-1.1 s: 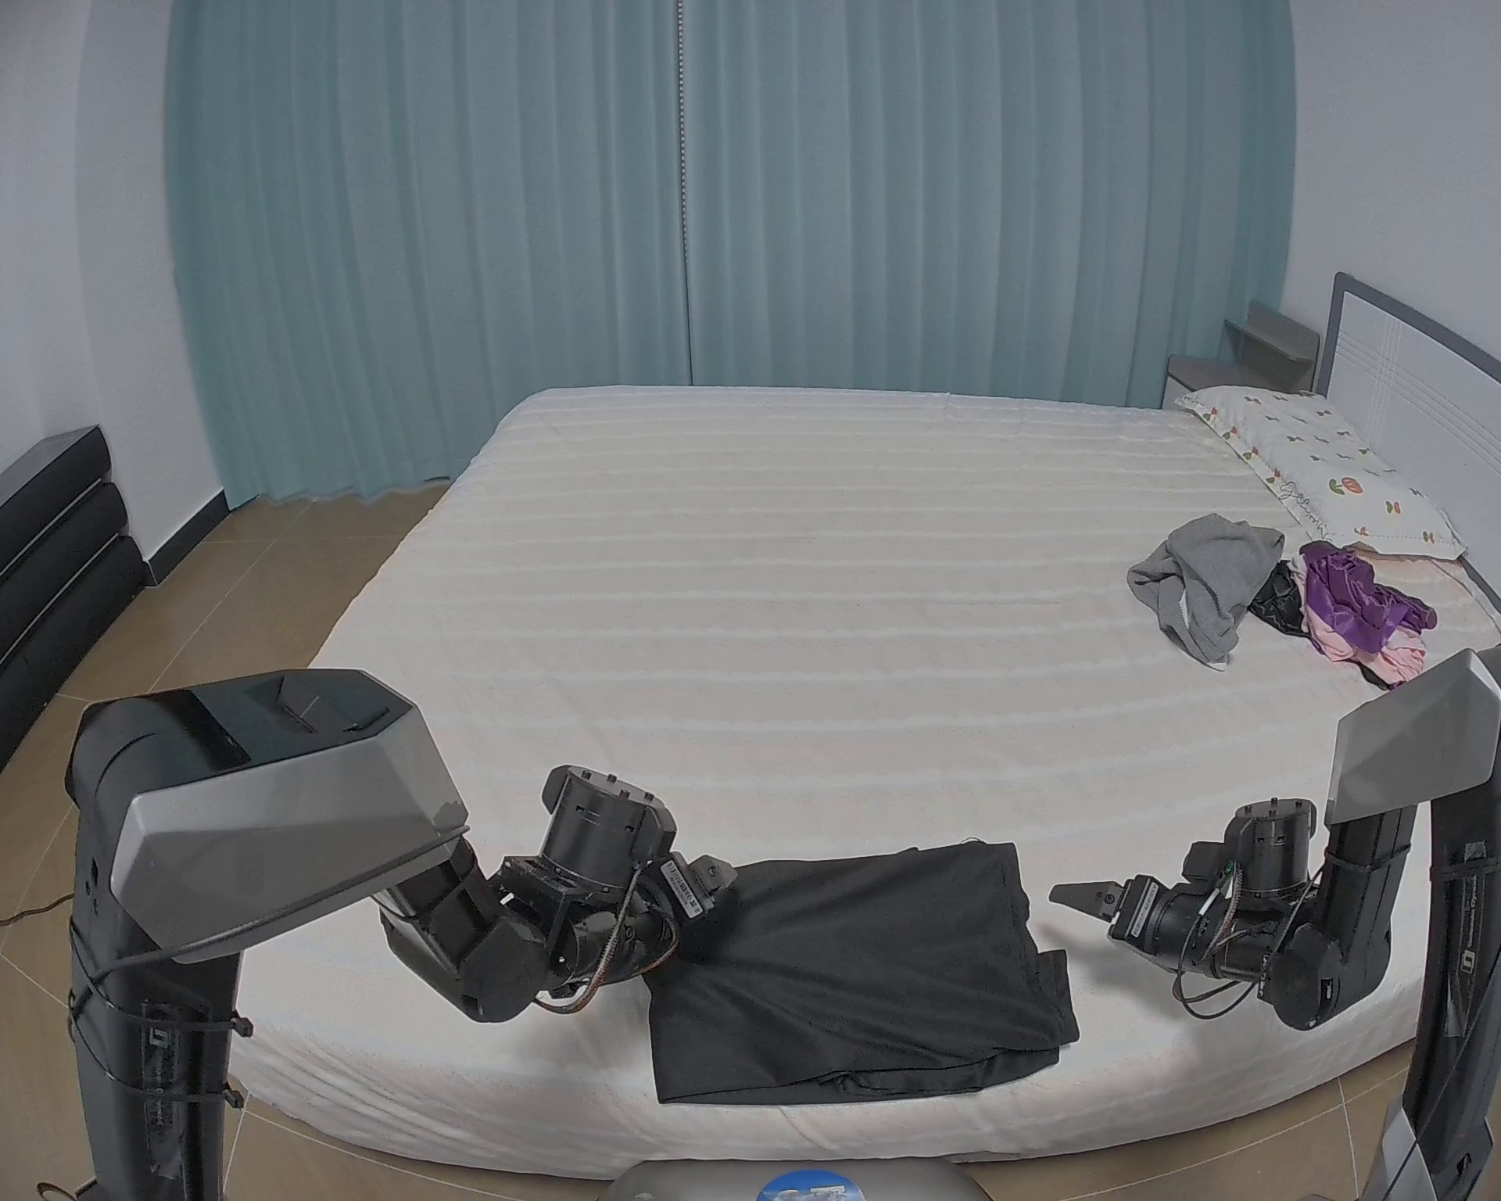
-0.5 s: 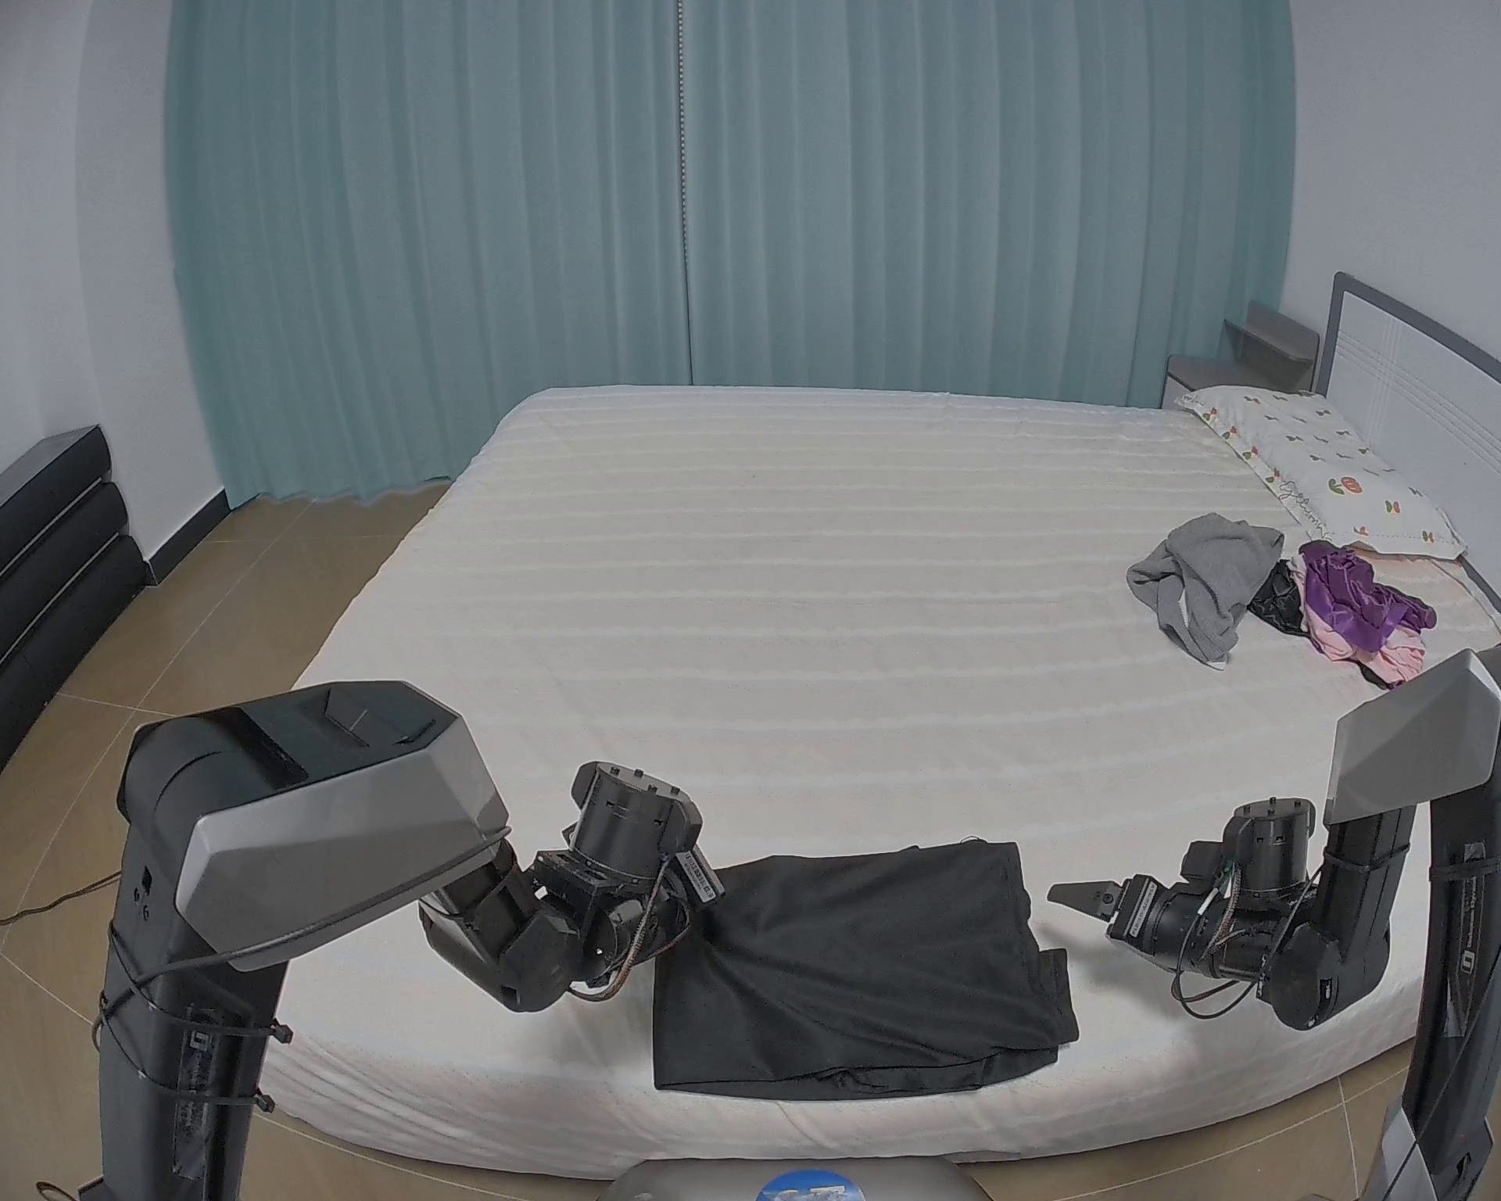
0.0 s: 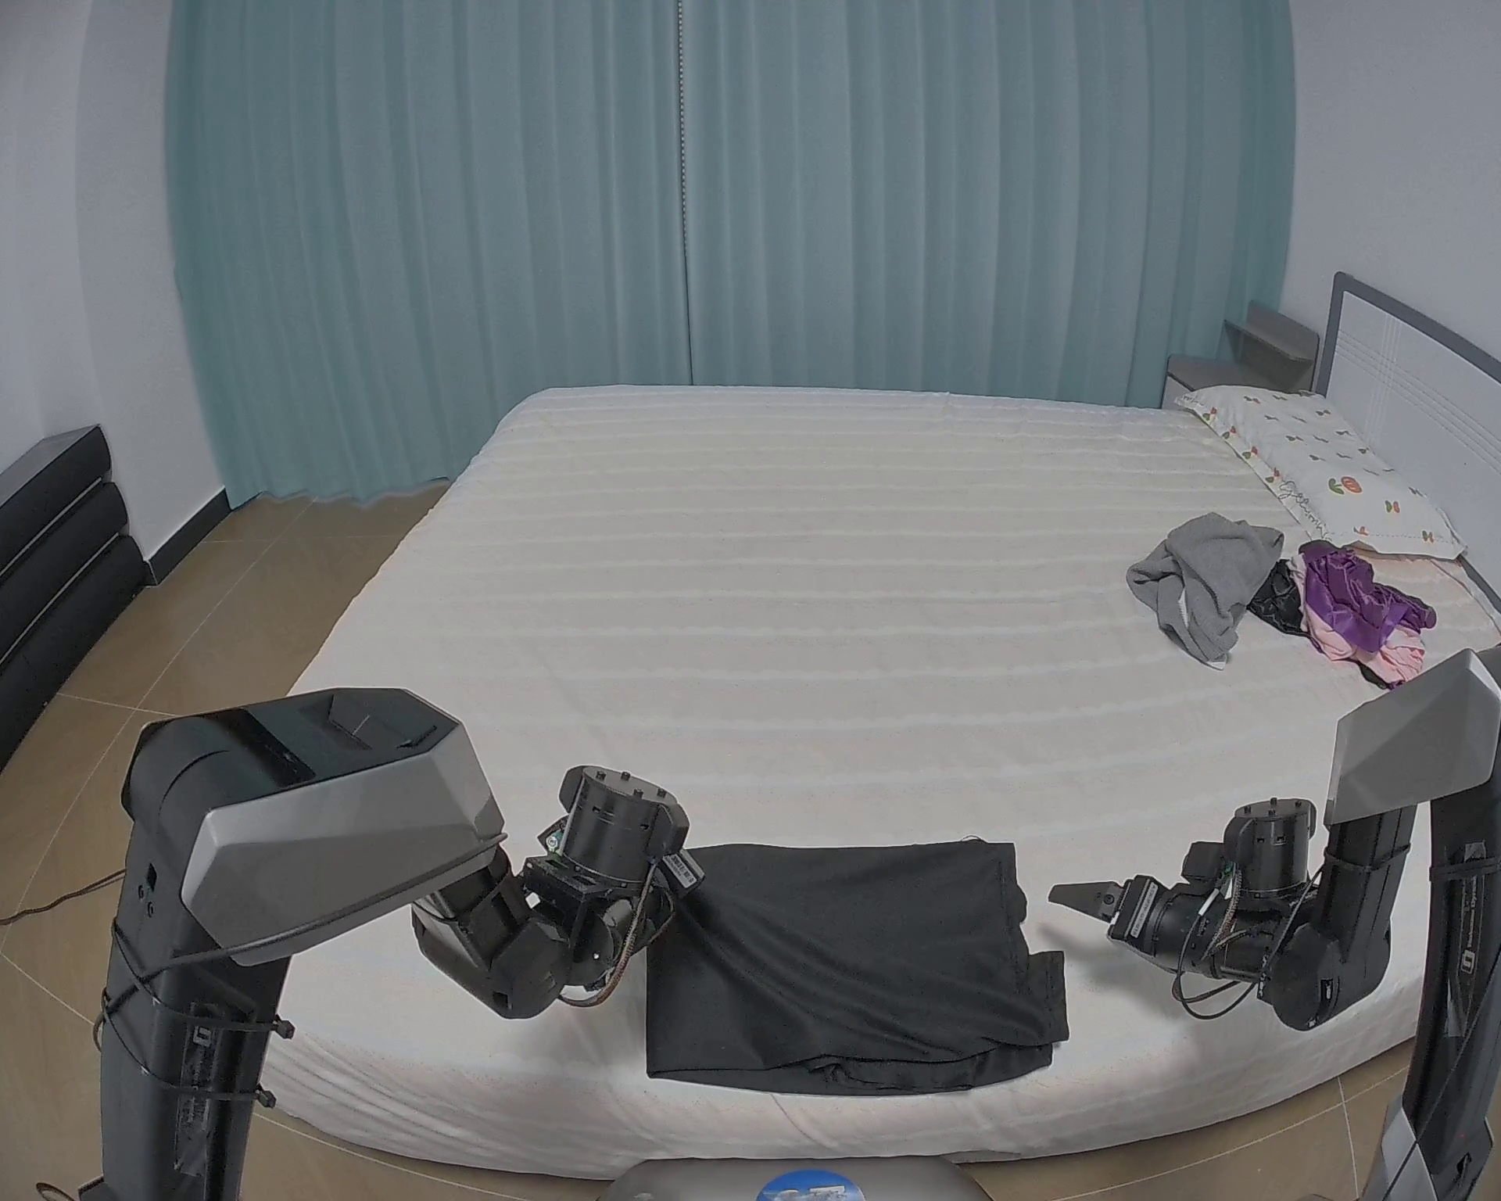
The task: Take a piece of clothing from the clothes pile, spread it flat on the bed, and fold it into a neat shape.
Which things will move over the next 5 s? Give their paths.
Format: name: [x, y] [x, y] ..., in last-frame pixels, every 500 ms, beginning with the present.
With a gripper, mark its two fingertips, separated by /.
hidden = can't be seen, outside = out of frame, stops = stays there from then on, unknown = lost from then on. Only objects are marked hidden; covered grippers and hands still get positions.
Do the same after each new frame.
robot's left gripper: [646, 870]/[651, 866] [632, 878]/[652, 864] [577, 900]/[660, 834] [421, 771]/[508, 690] [150, 698]/[239, 627] outside/[35, 716] outside outside outside/[24, 935] [46, 980]/[147, 1031] [56, 985]/[156, 1039]
robot's right gripper: [1054, 894]/[1112, 930] [1054, 893]/[1112, 930] [1078, 835]/[1135, 874] [1232, 719]/[1284, 746] [1344, 773]/[1392, 771] [1374, 988]/[1429, 913] [1468, 1038]/outside outside outside [1437, 981]/outside [1439, 979]/outside

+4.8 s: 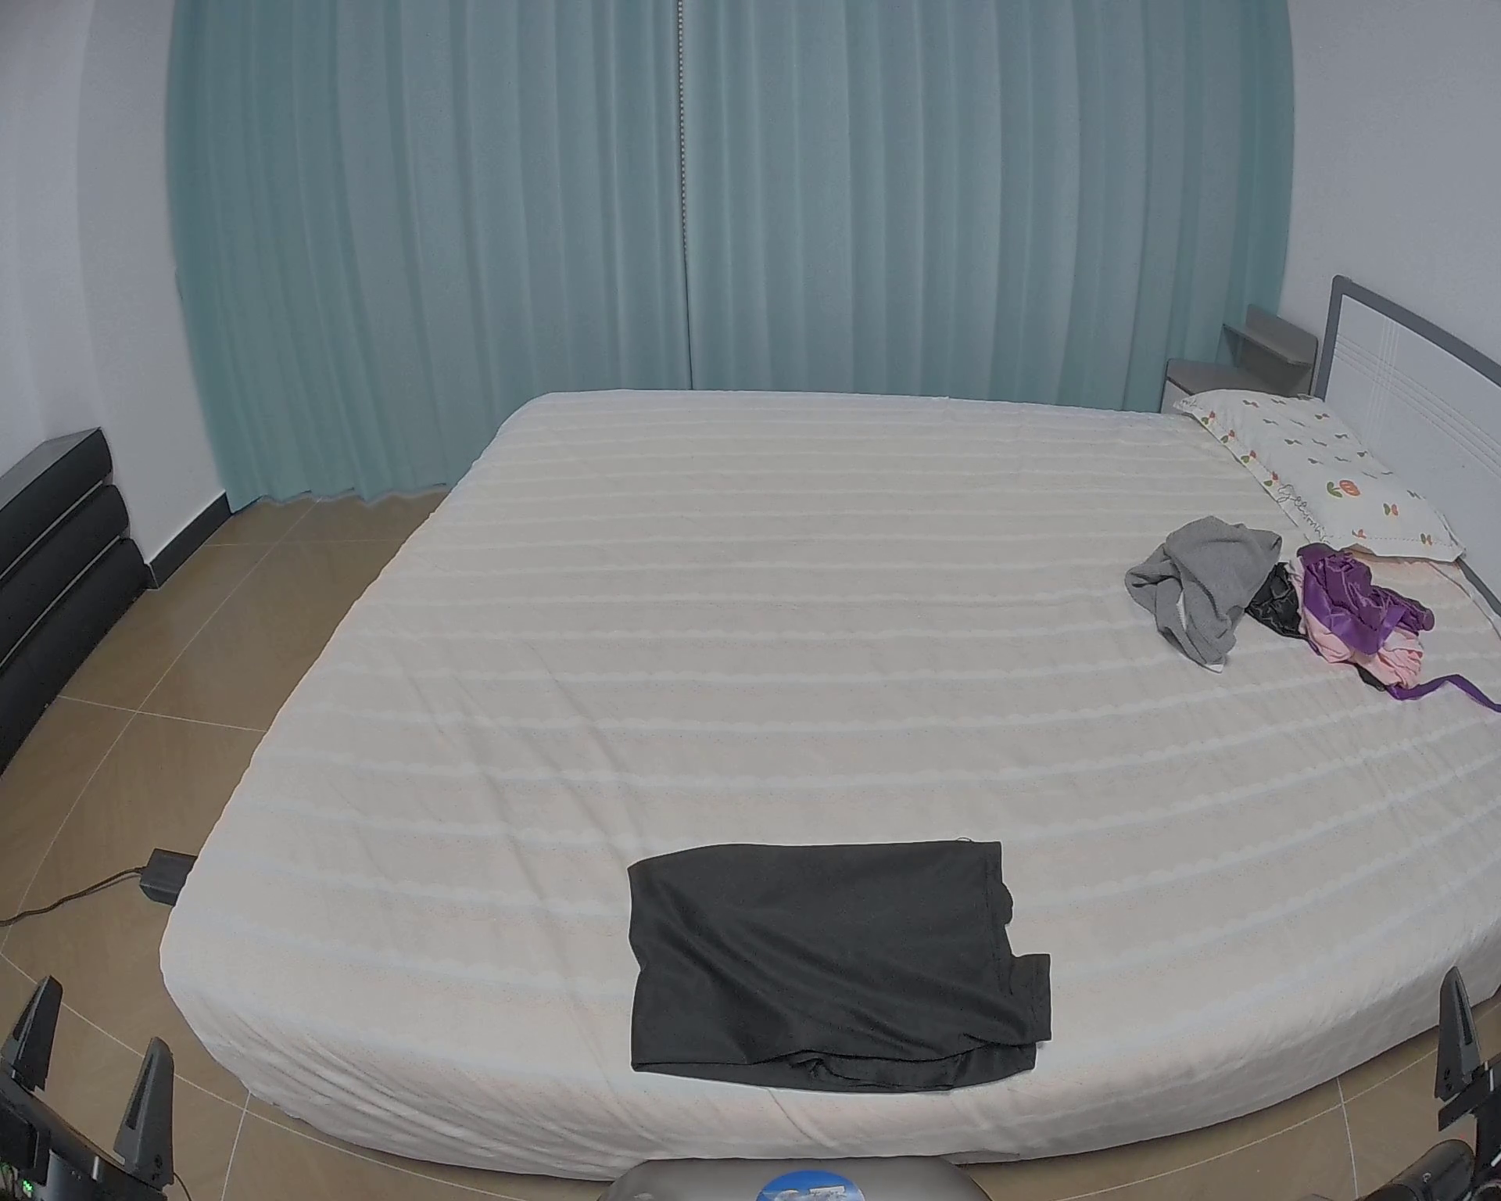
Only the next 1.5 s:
robot's right gripper: [1451, 969]/outside [1407, 1012]/[1487, 956] stops

